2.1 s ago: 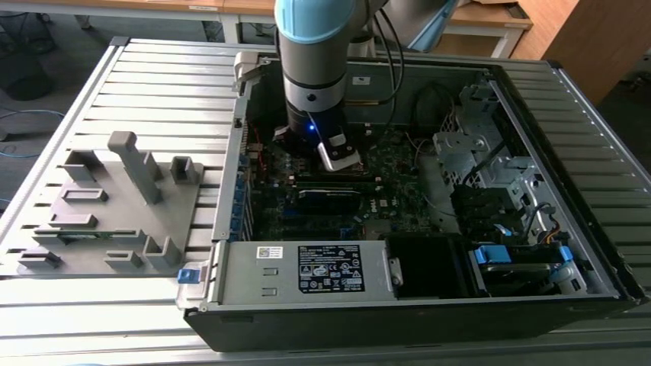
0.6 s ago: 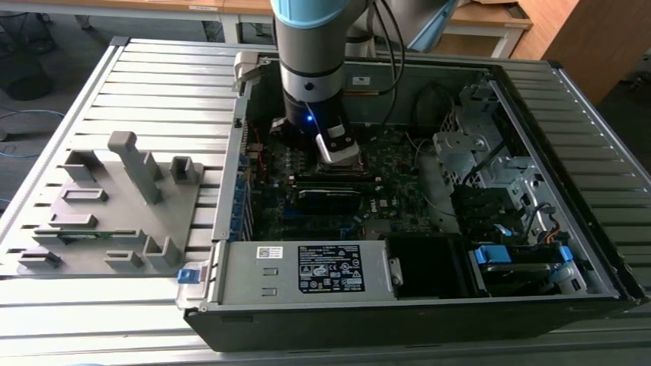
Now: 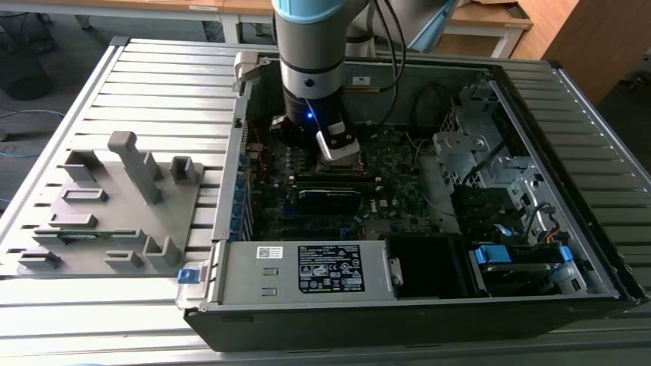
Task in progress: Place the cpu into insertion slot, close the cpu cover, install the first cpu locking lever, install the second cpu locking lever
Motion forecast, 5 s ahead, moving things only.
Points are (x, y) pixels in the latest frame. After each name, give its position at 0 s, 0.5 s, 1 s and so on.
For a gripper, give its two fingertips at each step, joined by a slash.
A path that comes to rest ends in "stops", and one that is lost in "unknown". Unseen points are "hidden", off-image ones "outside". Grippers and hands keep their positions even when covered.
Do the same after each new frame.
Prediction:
metal CPU socket cover: (319, 150) (326, 150) (331, 152) (336, 156) stops
gripper: (318, 162)/(318, 162) (323, 162)/(322, 162) (331, 162)/(331, 162) (336, 162)/(335, 162) (338, 158)/(337, 158) (342, 157)/(342, 157) stops

